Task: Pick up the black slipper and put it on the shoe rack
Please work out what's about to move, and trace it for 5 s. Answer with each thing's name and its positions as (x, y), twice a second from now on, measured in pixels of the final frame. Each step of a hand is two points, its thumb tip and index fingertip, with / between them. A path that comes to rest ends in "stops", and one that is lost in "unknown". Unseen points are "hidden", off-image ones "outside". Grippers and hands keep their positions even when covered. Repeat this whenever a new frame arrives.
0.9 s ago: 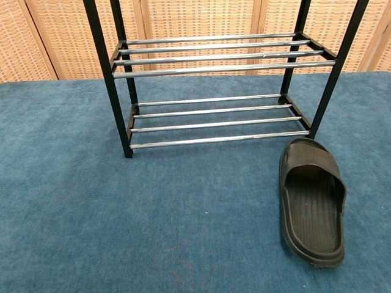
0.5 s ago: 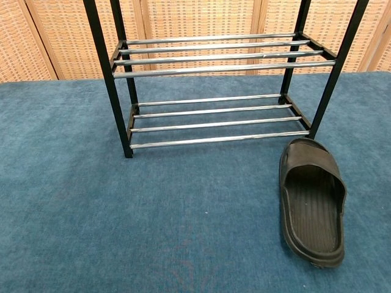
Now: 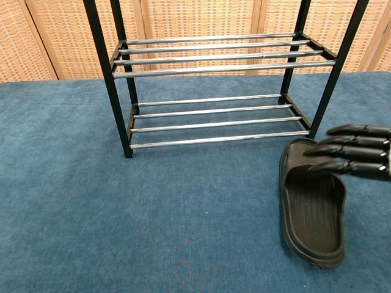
black slipper: (313, 202) (313, 202) (313, 202) (313, 202) (329, 207) (352, 180) (321, 100) (276, 46) (260, 35) (255, 34) (252, 37)
robot hand: (390, 208)/(307, 171) (355, 245)/(267, 211) (350, 246)/(264, 218) (345, 248)/(269, 227) (362, 255)/(290, 236) (384, 235)/(311, 215) (359, 154)/(280, 141) (303, 86)/(236, 73) (285, 67)/(223, 53) (276, 62)/(214, 49) (286, 67)/(217, 47)

